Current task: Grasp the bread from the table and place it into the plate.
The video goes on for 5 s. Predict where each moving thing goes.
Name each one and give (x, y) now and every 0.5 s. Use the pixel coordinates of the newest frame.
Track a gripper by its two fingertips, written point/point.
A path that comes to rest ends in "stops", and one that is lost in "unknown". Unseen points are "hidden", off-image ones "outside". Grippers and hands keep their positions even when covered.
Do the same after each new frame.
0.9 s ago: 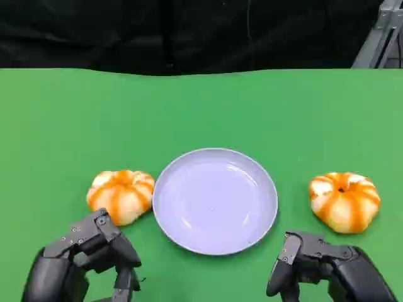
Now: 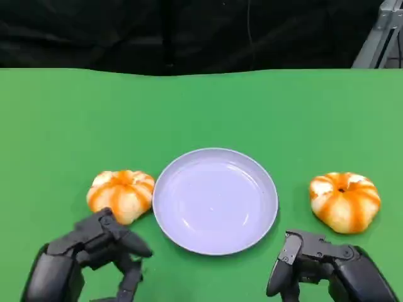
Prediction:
orange striped bread: (121, 197) (121, 197) (121, 197) (121, 197) (121, 197) (121, 197) (121, 197) (121, 197) (121, 197) (115, 198) (107, 193)
left gripper: (138, 261)/(151, 254) (145, 265)/(142, 194) (139, 253)/(134, 174) (138, 234)/(135, 164) (140, 230)/(137, 166) (133, 229)/(136, 176) (128, 226)/(135, 181) (127, 225)/(135, 184) (127, 225)/(136, 185) (126, 224)/(130, 188) (117, 221)/(117, 187)
right gripper: (288, 288)/(269, 294) (286, 286)/(268, 292) (286, 286)/(267, 292) (283, 290)/(264, 296) stops

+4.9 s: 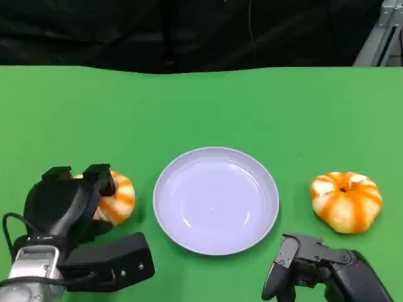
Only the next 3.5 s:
orange striped bread: (101, 198) (127, 172) (173, 177) (210, 194) (213, 219) stops
left gripper: (111, 225)/(112, 191) (137, 202)/(137, 169) (175, 208)/(182, 170) (205, 219)/(224, 173) (201, 231)/(231, 168) (200, 229)/(225, 165) (202, 220)/(205, 145) (165, 227)/(179, 180)
right gripper: (285, 291)/(265, 298) (285, 291)/(265, 298) (283, 293)/(263, 300) (281, 295)/(260, 301) stops

